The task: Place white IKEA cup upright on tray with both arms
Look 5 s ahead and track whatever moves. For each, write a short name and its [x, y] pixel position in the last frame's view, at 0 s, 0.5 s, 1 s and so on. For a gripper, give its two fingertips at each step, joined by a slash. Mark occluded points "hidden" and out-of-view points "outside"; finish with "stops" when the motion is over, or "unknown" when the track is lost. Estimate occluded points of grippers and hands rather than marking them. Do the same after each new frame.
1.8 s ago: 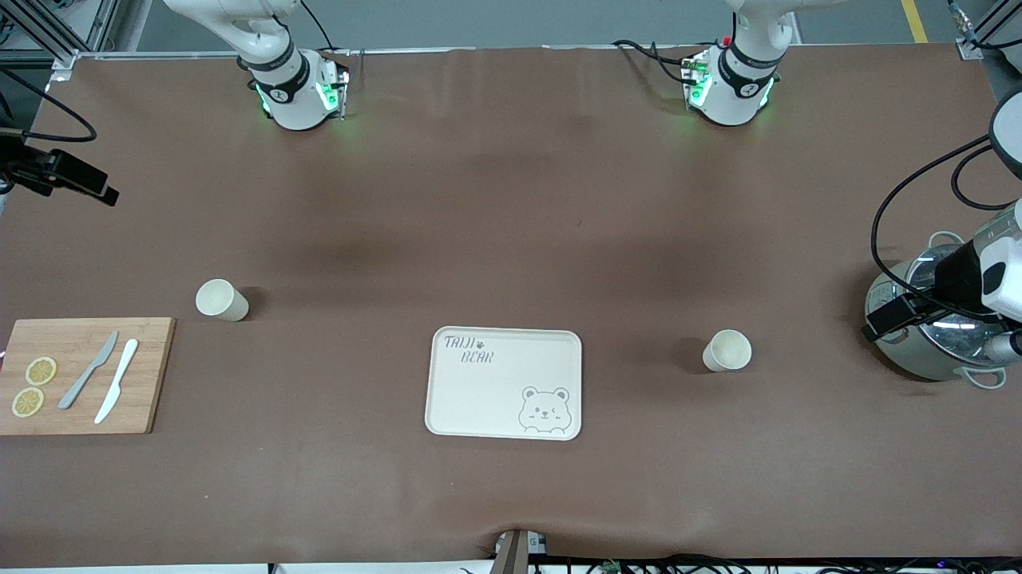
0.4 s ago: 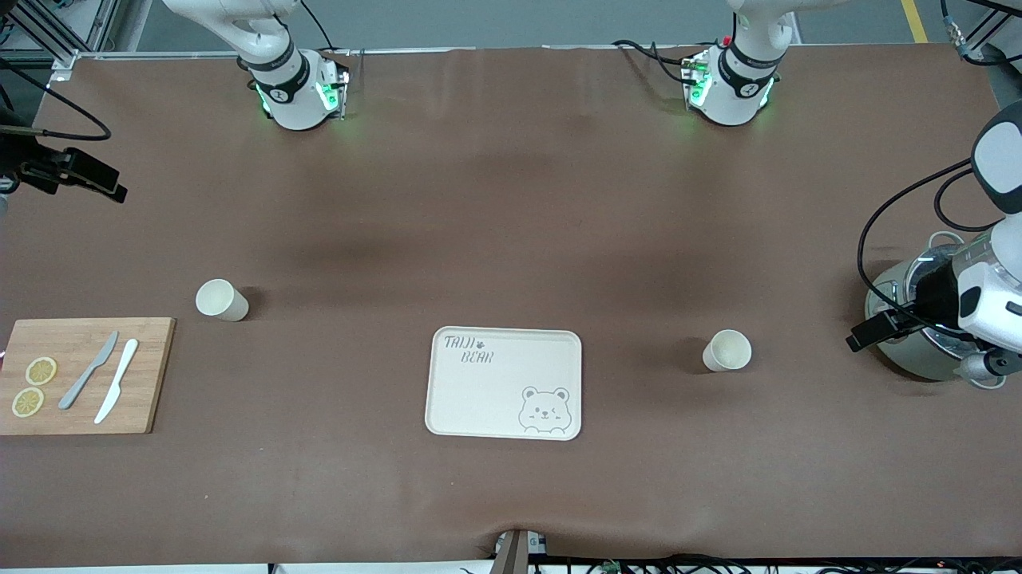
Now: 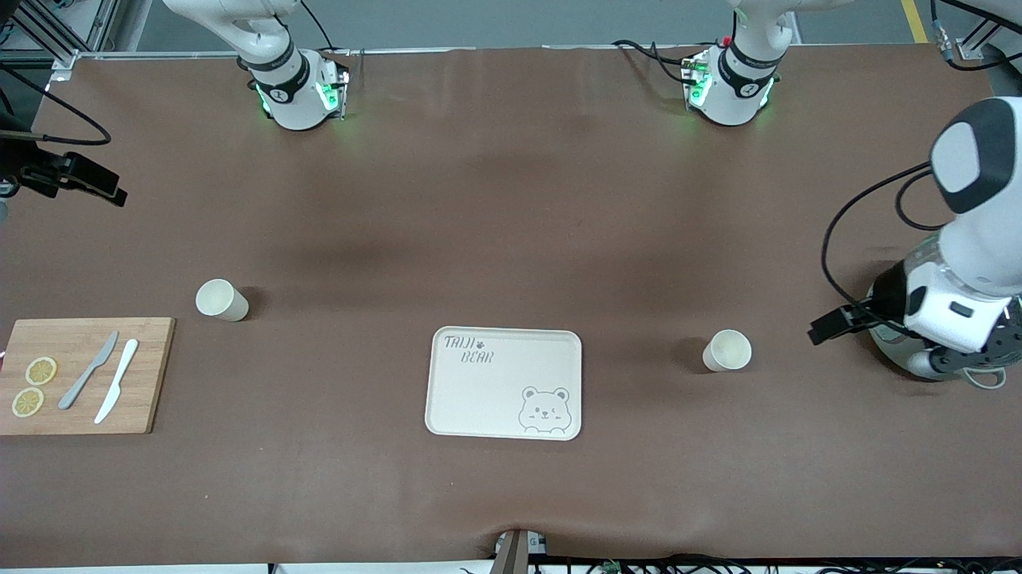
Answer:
robot's left gripper: [814, 340]/[865, 324] [773, 356]/[826, 342] [761, 363]/[816, 358] [752, 373]/[801, 368] [733, 370]/[779, 365] [739, 353]/[785, 347] [742, 351]/[787, 345] [735, 354]/[778, 348] [733, 354]/[775, 349] [727, 358]/[769, 352] [730, 359]/[765, 354]

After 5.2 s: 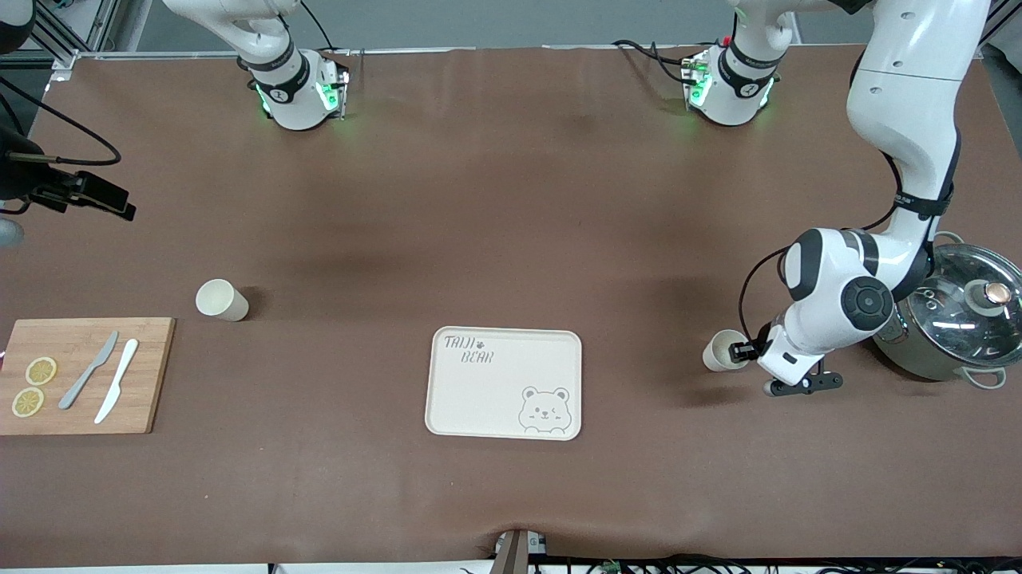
white cup: [727, 351] [731, 356] [738, 352] [738, 329] [679, 314] [618, 317] [578, 325] [573, 344] [568, 358] [555, 360] [552, 365]
robot's left gripper: [734, 359]/[758, 356] [743, 359]/[744, 358] [744, 359]/[745, 359] [760, 326]/[762, 325] [689, 311]/[692, 310] [629, 315]/[631, 314] [593, 322]/[595, 321] [584, 341]/[586, 340] [583, 359]/[585, 358] [568, 357]/[569, 356] [563, 363]/[565, 363]
robot's right gripper: [69, 207]/[131, 214] [69, 207]/[131, 214] [78, 223]/[138, 230] [74, 233]/[131, 243] [77, 252]/[132, 264] [94, 268]/[146, 280] [119, 285]/[166, 297] [143, 291]/[187, 302] [169, 290]/[210, 300] [181, 292]/[221, 301] [198, 294]/[220, 299]

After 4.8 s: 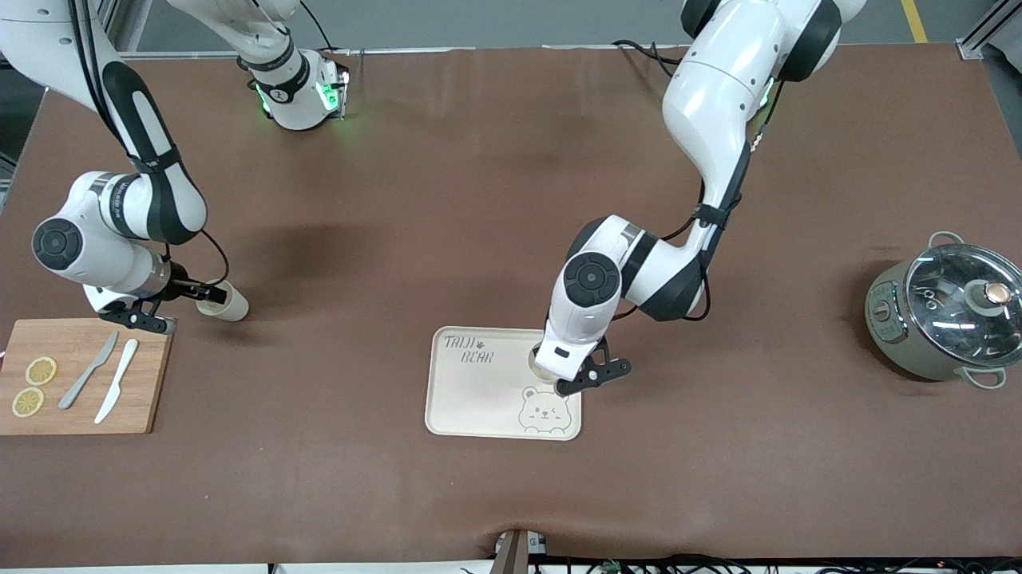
white cup: [222, 300] [222, 300] [220, 301] [218, 305] [241, 311] [271, 317] [321, 334] [371, 351] [414, 364] [437, 363] [449, 360]
robot's left gripper: [563, 360]/[565, 359] [566, 370]/[568, 369] [565, 373]/[567, 373] [558, 371]/[559, 370] [557, 372]/[559, 371] [545, 375]/[569, 368] [538, 373]/[580, 358] [558, 342]/[605, 323] [619, 314]/[676, 301] [707, 308]/[769, 304] [748, 322]/[809, 319]
robot's right gripper: [190, 291]/[225, 299] [204, 295]/[215, 298] [208, 298]/[209, 298] [198, 301]/[199, 302] [221, 303]/[222, 304] [257, 308]/[258, 309] [311, 319]/[313, 320] [368, 335]/[369, 336] [415, 352]/[416, 353] [435, 351]/[436, 352] [445, 347]/[448, 350]

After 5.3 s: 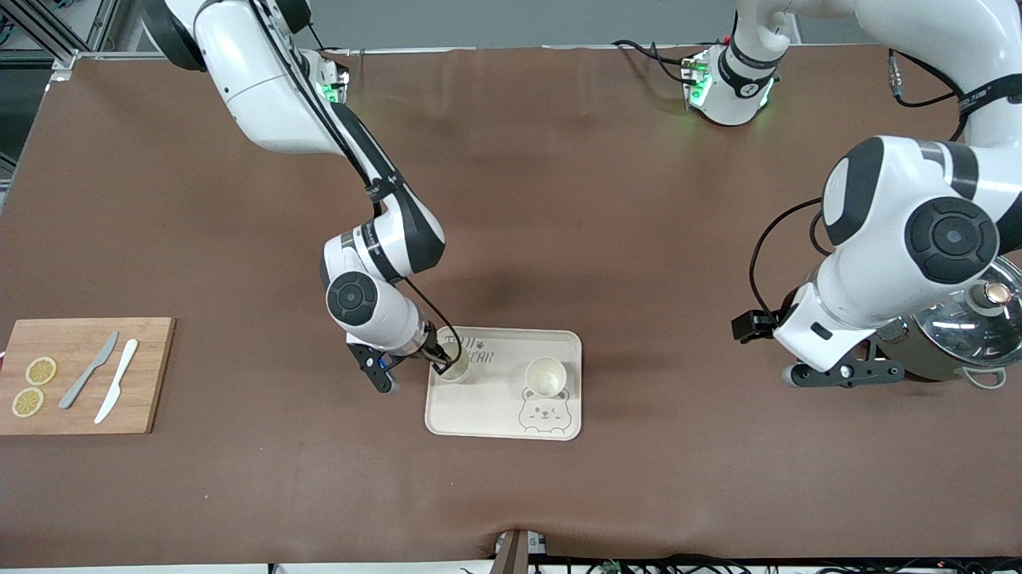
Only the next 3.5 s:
robot's left gripper: [743, 338]/[802, 335] [732, 346]/[786, 344] [733, 346]/[785, 343] [765, 329]/[816, 323] [829, 301]/[883, 293] [854, 278]/[912, 270] [829, 278]/[890, 273] [831, 280]/[891, 275]
robot's right gripper: [438, 342]/[450, 357] [425, 321]/[453, 354] [371, 308]/[401, 345] [341, 305]/[374, 345] [277, 299]/[315, 335] [189, 275]/[239, 296] [122, 252]/[180, 257] [90, 234]/[149, 234]

